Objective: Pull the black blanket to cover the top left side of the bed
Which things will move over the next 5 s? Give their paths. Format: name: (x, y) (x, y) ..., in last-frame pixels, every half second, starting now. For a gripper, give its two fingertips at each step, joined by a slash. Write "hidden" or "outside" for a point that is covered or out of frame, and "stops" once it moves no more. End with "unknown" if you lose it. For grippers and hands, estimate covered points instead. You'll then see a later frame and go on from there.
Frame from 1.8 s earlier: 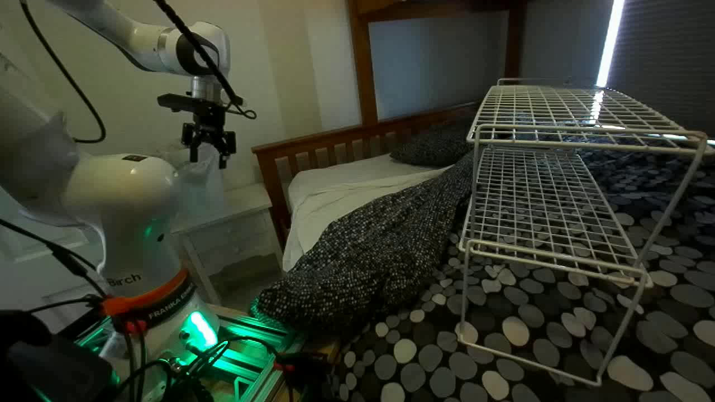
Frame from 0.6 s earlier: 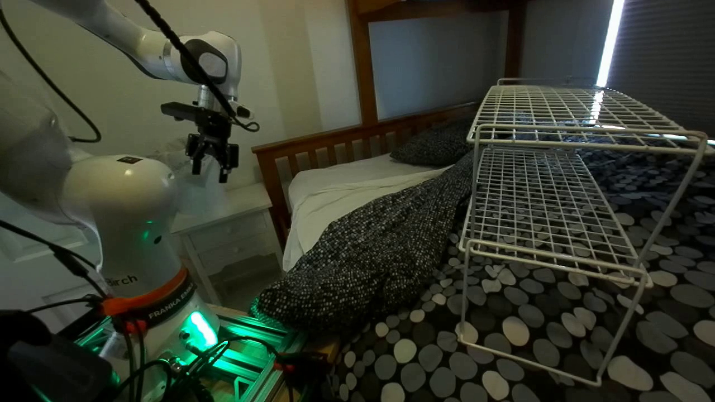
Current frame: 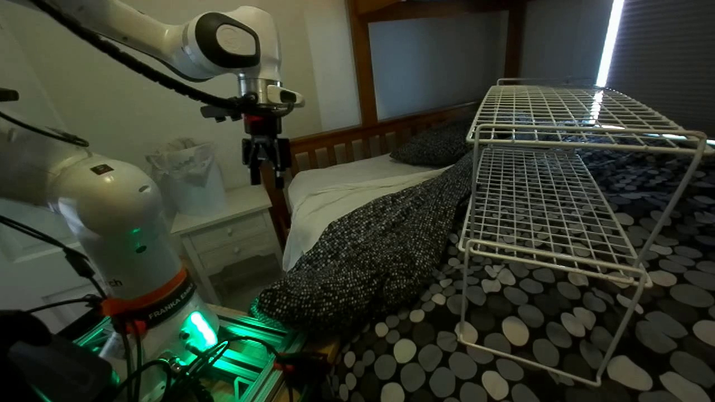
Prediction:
black dotted blanket: (513, 277) (513, 277) (513, 277) (513, 277) (513, 277) (513, 277) (513, 277) (512, 275) (507, 273) (500, 268) (495, 265)
gripper: (279, 188)/(257, 185) (312, 206)/(292, 201) (311, 208)/(291, 203) (306, 248)/(286, 239) (319, 289)/(296, 280) (332, 313)/(313, 299) (339, 304)/(333, 296) (346, 276)/(345, 275) (342, 192)/(341, 192) (297, 140)/(295, 140) (289, 135)/(287, 136)

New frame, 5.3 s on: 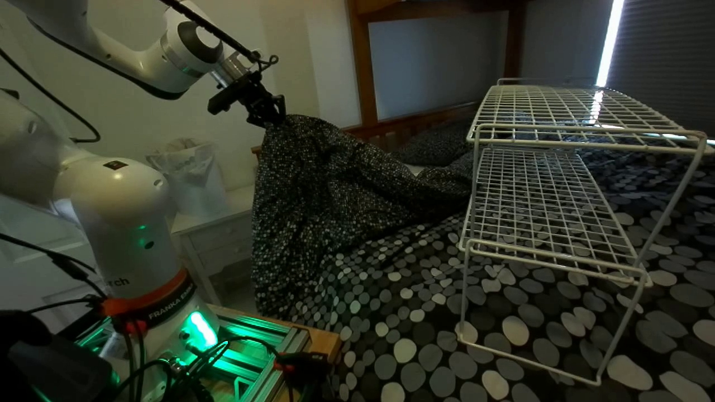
black dotted blanket: (495, 265) (491, 258) (486, 257) (480, 256) (479, 256) (479, 258) (479, 260) (480, 262) (490, 267) stops
gripper: (288, 133)/(287, 134) (280, 107)/(278, 108) (265, 112)/(264, 113) (242, 128)/(241, 129) (241, 129)/(240, 130) (243, 137)/(242, 138) (242, 150)/(240, 151) (238, 153)/(235, 155) (218, 125)/(205, 133) (238, 136)/(218, 143) (260, 124)/(239, 129)

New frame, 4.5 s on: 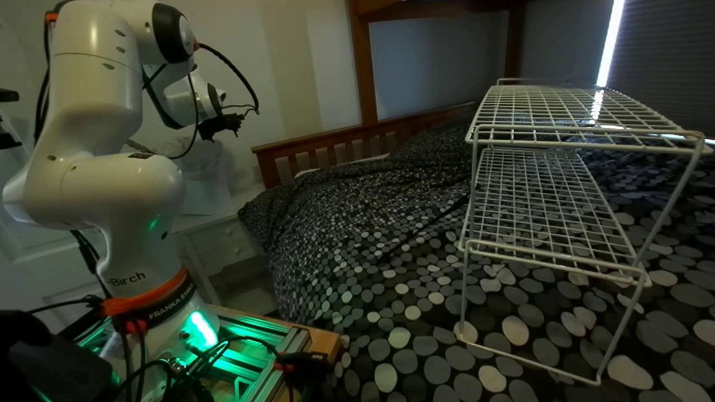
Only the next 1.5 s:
gripper: (236, 135)/(216, 143) (259, 125)/(238, 130) (225, 154)/(201, 155) (200, 181)/(174, 181)

